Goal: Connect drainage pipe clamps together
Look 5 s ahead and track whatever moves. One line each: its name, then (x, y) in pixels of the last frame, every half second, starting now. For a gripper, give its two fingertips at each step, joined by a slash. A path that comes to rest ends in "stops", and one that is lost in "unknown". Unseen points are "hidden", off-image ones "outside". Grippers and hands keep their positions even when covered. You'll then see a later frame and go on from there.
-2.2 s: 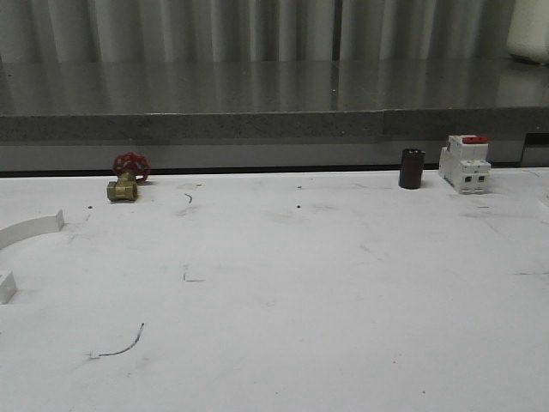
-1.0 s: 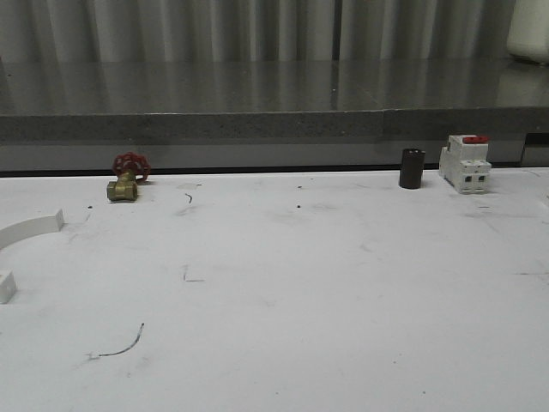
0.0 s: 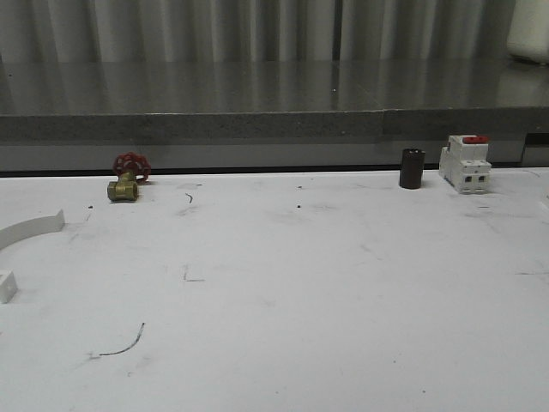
white half-ring pipe clamp: (13, 251) (13, 251) (13, 251) (13, 251) (13, 251) (13, 251) (12, 250) (12, 249) (61, 210) (162, 192) (200, 211)
robot's left gripper: outside outside outside outside outside outside outside outside outside/(4, 226) (154, 182)/(168, 181) (168, 246)/(183, 244)

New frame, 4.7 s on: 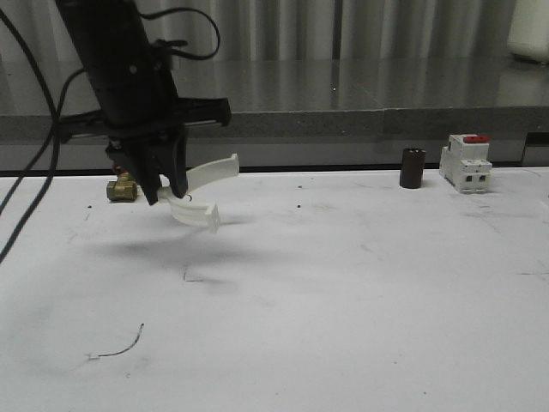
white half-ring pipe clamp: (198, 192) (201, 220) (203, 246) stops
robot's left gripper: (164, 208)/(179, 207) (168, 251)/(183, 250) (156, 253)/(196, 250) (144, 144)/(173, 143) outside outside stops

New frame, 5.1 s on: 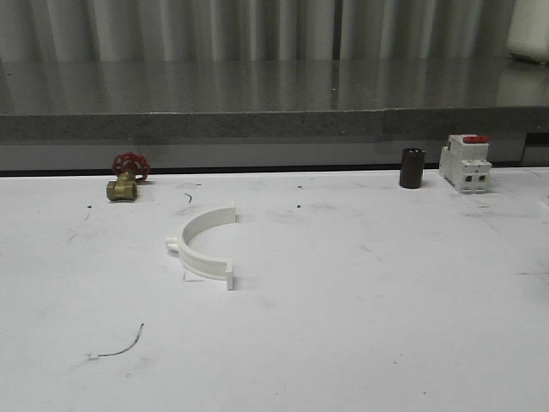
white half-ring pipe clamp: hidden hidden hidden hidden (511, 187) (428, 152) (347, 141) (267, 199) (266, 218) (268, 232) (268, 240)
robot's right gripper: outside outside outside outside outside (525, 124)/(546, 127) (353, 150)/(376, 151) (283, 200)/(305, 200) (285, 215)/(306, 216) (285, 237)/(306, 238) (286, 240)/(306, 241)

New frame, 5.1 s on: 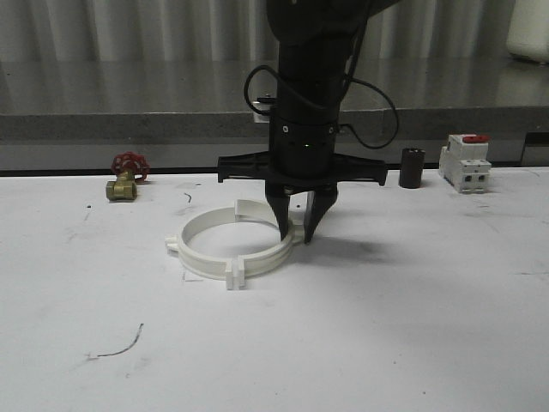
robot's right gripper: (286, 240)/(306, 241) (286, 240)/(306, 241) (282, 240)/(310, 241) (282, 238)/(318, 241) (305, 161)/(318, 162) (416, 120)/(416, 120) outside outside stops

